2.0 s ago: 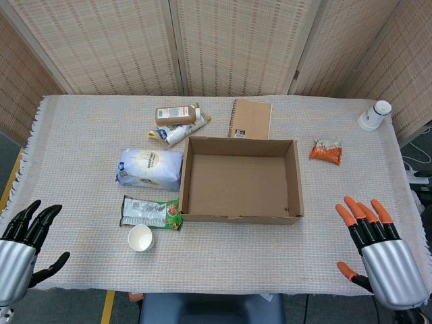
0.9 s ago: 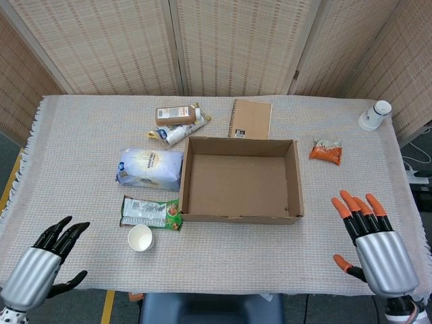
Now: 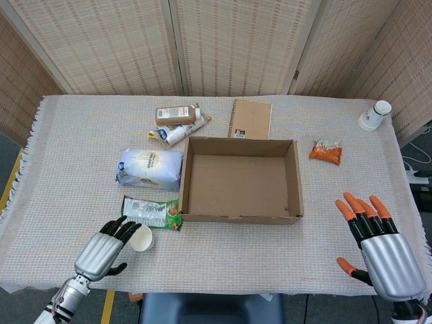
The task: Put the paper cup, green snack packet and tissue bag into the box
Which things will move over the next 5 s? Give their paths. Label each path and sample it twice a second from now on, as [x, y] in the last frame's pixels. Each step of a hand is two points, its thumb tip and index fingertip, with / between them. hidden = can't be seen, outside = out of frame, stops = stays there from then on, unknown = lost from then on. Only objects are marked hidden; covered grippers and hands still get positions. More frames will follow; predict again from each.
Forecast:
white paper cup: [141, 238] [141, 238] [141, 239] [141, 241] [138, 242] [134, 234] [181, 214] [216, 195] [223, 200] [223, 204] [223, 205]
left robot hand: [126, 265]/[141, 225] [134, 258]/[149, 220] [134, 256]/[148, 222] [134, 254]/[146, 226] [132, 254]/[143, 228] [128, 246]/[140, 218] [172, 226]/[190, 198] [207, 206]/[225, 178] [195, 197]/[216, 157] [131, 217]/[145, 173] [124, 235]/[137, 198]
right robot hand: [338, 259]/[337, 201] [341, 256]/[341, 197] [343, 252]/[344, 192] [344, 247]/[344, 188] [344, 247]/[345, 188] [345, 246]/[347, 187] [346, 247]/[346, 187] [350, 243]/[353, 183] [351, 242]/[355, 182] [348, 244]/[351, 185] [347, 244]/[349, 185]

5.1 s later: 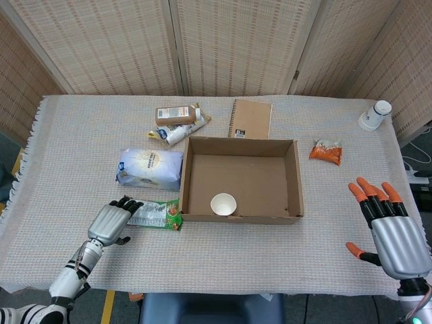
green snack packet: [151, 213] [151, 213] [151, 213] [149, 212] [145, 205] [157, 183] [221, 176] [231, 188] [226, 176] stops
left robot hand: [130, 238]/[143, 204] [137, 230]/[150, 194] [141, 230]/[153, 197] [141, 226]/[150, 201] [135, 217]/[142, 197] [141, 198]/[149, 174] [205, 187]/[216, 160] [221, 186]/[238, 140] [161, 169]/[172, 124] [138, 188]/[155, 148] [137, 185]/[154, 147]
right robot hand: [347, 244]/[350, 184] [348, 241]/[351, 182] [347, 240]/[350, 181] [348, 239]/[351, 180] [347, 239]/[351, 180] [345, 241]/[348, 182] [345, 242]/[347, 183] [346, 241]/[348, 182] [344, 242]/[346, 184] [343, 239]/[345, 181] [343, 234]/[347, 178]

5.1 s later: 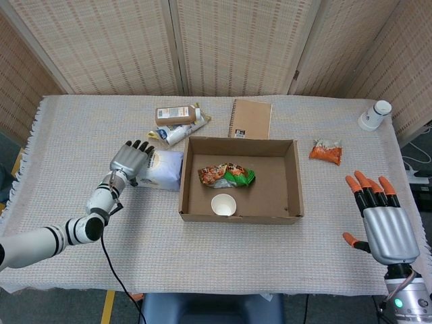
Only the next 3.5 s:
light blue tissue bag: [150, 169] [151, 168] [146, 152] [174, 143] [230, 161] [248, 175] [245, 185] [244, 186]
left robot hand: [137, 184]/[154, 147] [139, 182]/[150, 151] [130, 168]/[142, 135] [151, 160]/[167, 124] [204, 175]/[223, 140] [211, 175]/[231, 134] [153, 172]/[170, 127] [74, 215]/[79, 168]
right robot hand: [344, 234]/[347, 177] [342, 234]/[346, 177] [342, 234]/[345, 178] [343, 235]/[346, 178] [346, 236]/[349, 178] [346, 236]/[349, 178] [342, 237]/[344, 180] [336, 240]/[336, 183]

